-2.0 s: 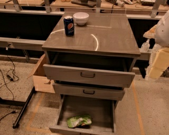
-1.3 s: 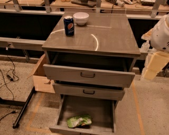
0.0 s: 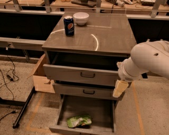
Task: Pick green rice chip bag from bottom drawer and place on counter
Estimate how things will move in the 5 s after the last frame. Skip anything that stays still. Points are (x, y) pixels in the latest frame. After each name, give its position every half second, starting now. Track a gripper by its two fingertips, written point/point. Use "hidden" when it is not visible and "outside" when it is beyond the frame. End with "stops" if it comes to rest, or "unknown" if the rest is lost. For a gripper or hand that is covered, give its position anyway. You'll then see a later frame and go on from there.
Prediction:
robot gripper: (117, 63)/(115, 96) (115, 68)/(113, 100) (112, 72)/(111, 104) (107, 85)/(106, 116) (101, 92)/(101, 122) (97, 98)/(97, 126) (96, 102)/(96, 129) (94, 102)/(94, 128) (92, 102)/(91, 126) (90, 102)/(90, 126) (88, 103)/(87, 127)

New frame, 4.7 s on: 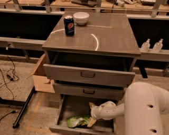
green rice chip bag: (79, 121) (79, 121) (79, 121) (79, 121) (79, 121) (78, 120) (77, 119) (76, 119) (76, 119) (78, 118) (84, 117)
robot gripper: (90, 103)/(89, 127) (87, 104)/(86, 128) (86, 104)/(85, 128) (85, 104)/(84, 127) (83, 104)/(83, 127) (82, 107)/(83, 128) (80, 110)/(81, 127) (79, 113)/(80, 126) (78, 114)/(79, 124) (81, 113)/(81, 122) (87, 112)/(87, 121)

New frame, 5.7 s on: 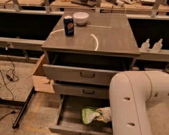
green rice chip bag: (94, 115) (94, 114) (95, 112) (96, 108) (96, 100) (94, 92) (93, 87) (97, 75) (100, 60) (102, 48) (101, 36)
robot gripper: (96, 110)/(96, 119) (97, 109)/(97, 118) (98, 107)/(98, 117) (100, 104)/(100, 114) (101, 95)/(100, 106) (98, 86)/(98, 97) (98, 81)/(98, 93) (102, 69)/(103, 80) (106, 53)/(106, 65) (106, 39)/(107, 51) (104, 28)/(105, 38)

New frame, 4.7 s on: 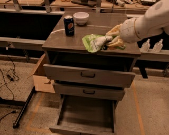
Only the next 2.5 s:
green rice chip bag: (103, 43) (100, 32) (98, 28) (98, 30) (100, 37) (100, 37)
robot gripper: (106, 35)/(107, 46) (103, 24)/(104, 34) (100, 20)/(101, 29) (99, 23)/(100, 31) (100, 23)/(100, 35) (107, 14)/(108, 42)

